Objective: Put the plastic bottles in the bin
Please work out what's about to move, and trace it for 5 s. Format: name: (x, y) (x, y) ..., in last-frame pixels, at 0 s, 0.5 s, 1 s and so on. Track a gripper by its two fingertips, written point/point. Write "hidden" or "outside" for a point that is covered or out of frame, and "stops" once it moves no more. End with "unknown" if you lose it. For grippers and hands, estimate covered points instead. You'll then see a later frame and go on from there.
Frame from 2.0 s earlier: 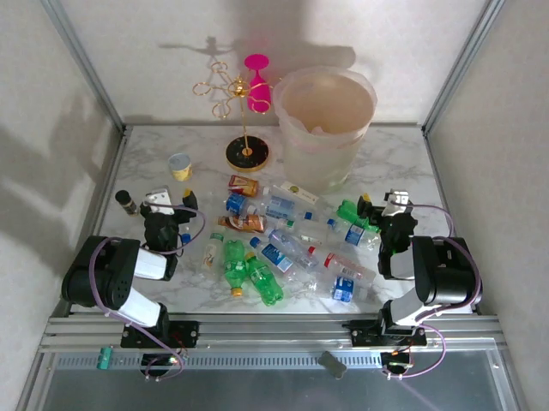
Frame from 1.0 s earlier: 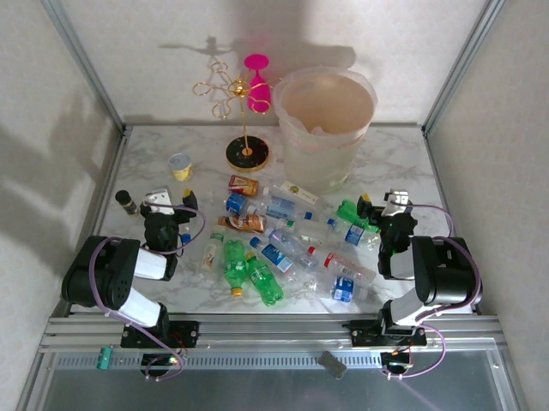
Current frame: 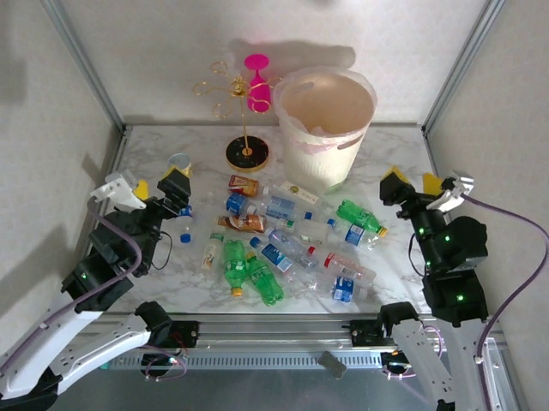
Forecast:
clear bottle with blue label and blue cap: (184, 217) (184, 217) (184, 217) (184, 212) (187, 207) (202, 201) (216, 195) (230, 195) (239, 194) (272, 167) (329, 108)
robot's left gripper: (147, 180)/(177, 167) (163, 205)/(194, 191) (159, 209)/(186, 194) (173, 214)/(192, 205) (173, 196)/(184, 189) (225, 178)/(236, 179) (225, 179)/(234, 184) (236, 177)/(241, 181) (240, 178)/(244, 183) (215, 168)/(234, 178) (211, 176)/(242, 181)
robot's right gripper: (391, 168)/(423, 174) (355, 202)/(380, 208) (345, 210)/(364, 213) (337, 215)/(354, 216) (339, 215)/(356, 217) (282, 230)/(301, 223) (262, 214)/(276, 203) (240, 240)/(246, 228) (239, 234)/(240, 231) (255, 219)/(259, 215) (333, 116)/(341, 117)

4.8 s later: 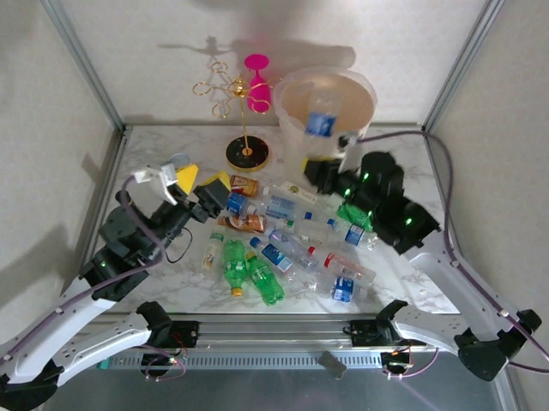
clear bottle with blue label and blue cap: (321, 128) (341, 79) (331, 95) hidden hidden hidden hidden hidden hidden hidden hidden
robot's left gripper: (199, 166)/(226, 172) (207, 176)/(239, 180) (207, 180)/(239, 182) (204, 179)/(236, 180) (209, 185)/(240, 181) (197, 224)/(225, 214) (193, 243)/(221, 233) (194, 261)/(219, 250) (199, 260)/(220, 250) (195, 261)/(221, 249) (196, 259)/(211, 252)
robot's right gripper: (304, 162)/(310, 161) (329, 107)/(337, 108) (325, 124)/(332, 124) (323, 123)/(335, 124) (329, 118)/(346, 119) (317, 178)/(337, 177) (300, 202)/(317, 198) (298, 204)/(315, 200) (298, 209)/(315, 206) stops

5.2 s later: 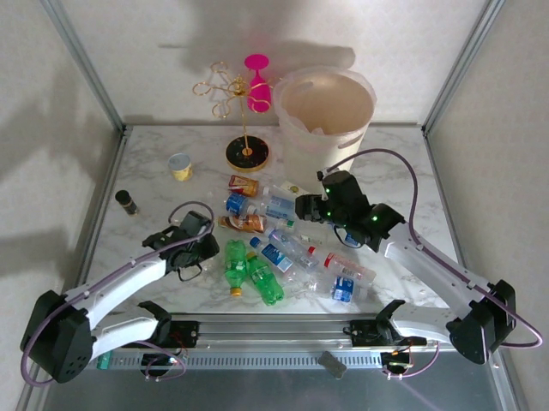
clear bottle with white cap and green neck band: (208, 245) (228, 202) (254, 190) (259, 187) (266, 186) (285, 165) (323, 100) hidden hidden hidden hidden
robot's left gripper: (195, 253)/(210, 246) (222, 210)/(237, 212) (244, 193)/(260, 202) (251, 194)/(266, 204) (249, 192)/(271, 207) (213, 175)/(248, 185) (210, 188)/(244, 196) (215, 190)/(248, 197) (215, 190)/(248, 197) (215, 190)/(248, 197) (218, 203)/(250, 204)
robot's right gripper: (300, 203)/(320, 202) (280, 186)/(295, 182) (258, 166)/(273, 162) (262, 159)/(278, 158) (262, 161)/(270, 161) (312, 122)/(320, 124) (344, 56)/(355, 60) (319, 92)/(330, 93) (306, 110)/(323, 110) (320, 86)/(341, 85) (319, 156)/(338, 155)

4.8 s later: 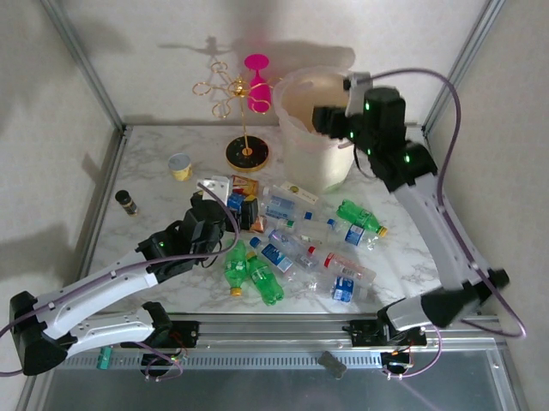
green bottle with yellow cap: (235, 266) (235, 266) (235, 266) (235, 264) (233, 250) (235, 235) (238, 220) (241, 206) (246, 205) (273, 177) (335, 97)
robot's left gripper: (216, 191)/(250, 196) (212, 233)/(242, 229) (218, 253)/(243, 248) (220, 253)/(239, 249) (219, 237)/(235, 233) (223, 191)/(235, 191) (232, 179)/(239, 183) (234, 180)/(240, 185) (230, 177)/(242, 186) (200, 170)/(225, 172) (212, 187)/(242, 188)
robot's right gripper: (318, 109)/(339, 108) (325, 174)/(343, 173) (325, 184)/(344, 183) (325, 185)/(344, 184) (323, 183)/(341, 183) (283, 199)/(293, 192) (245, 216)/(249, 206) (243, 210)/(242, 204) (245, 210)/(246, 204) (269, 182)/(278, 177) (326, 100)/(342, 101)

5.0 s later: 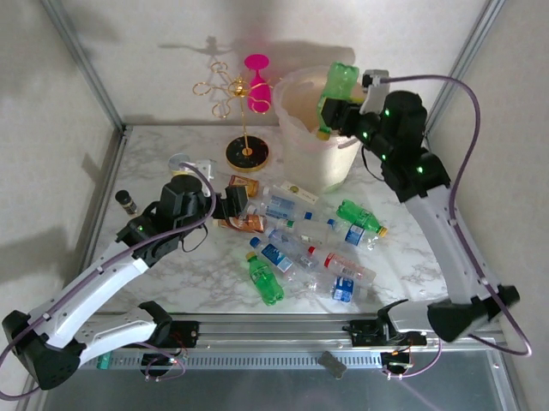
green bottle with yellow cap: (336, 98) (324, 94) (317, 104) hidden hidden hidden hidden hidden hidden hidden hidden
robot's left gripper: (212, 187)/(242, 188) (214, 192)/(242, 193) (215, 191)/(243, 193) (213, 190)/(242, 192) (210, 191)/(240, 190) (217, 211)/(242, 206) (225, 261)/(244, 253) (238, 262)/(253, 253) (243, 262)/(254, 253) (249, 257)/(255, 251) (250, 255)/(254, 250)
robot's right gripper: (326, 101)/(342, 101) (318, 86)/(334, 87) (310, 116)/(326, 115) (307, 120)/(328, 118) (322, 100)/(346, 99) (318, 159)/(340, 155) (329, 189)/(349, 186) (333, 195)/(353, 191) stops

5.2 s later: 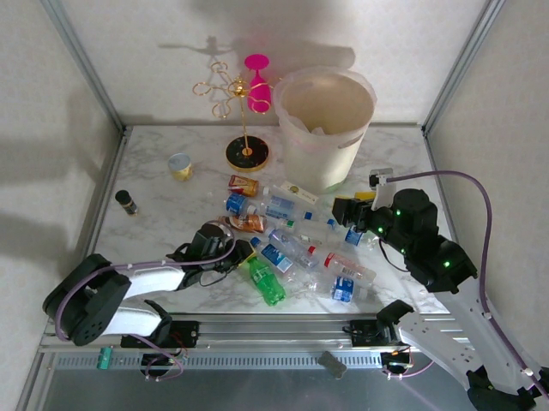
green bottle with yellow cap: (266, 280) (258, 246) (254, 217) (253, 218) (254, 218) (256, 214) (269, 195) (334, 85) (326, 104) (324, 112) hidden
robot's left gripper: (248, 254)/(252, 250) (242, 216)/(248, 213) (238, 180)/(244, 179) (237, 181)/(243, 180) (236, 181)/(242, 180) (236, 180)/(242, 179) (197, 168)/(221, 165) (199, 186)/(226, 183) (203, 194)/(229, 192) stops
robot's right gripper: (335, 198)/(355, 195) (315, 201)/(334, 193) (265, 221)/(286, 206) (244, 220)/(261, 207) (244, 218)/(255, 209) (243, 220)/(253, 211) (258, 197)/(272, 189) (324, 84)/(343, 83) (317, 103)/(333, 103) (313, 117)/(328, 117) (311, 116)/(331, 116)

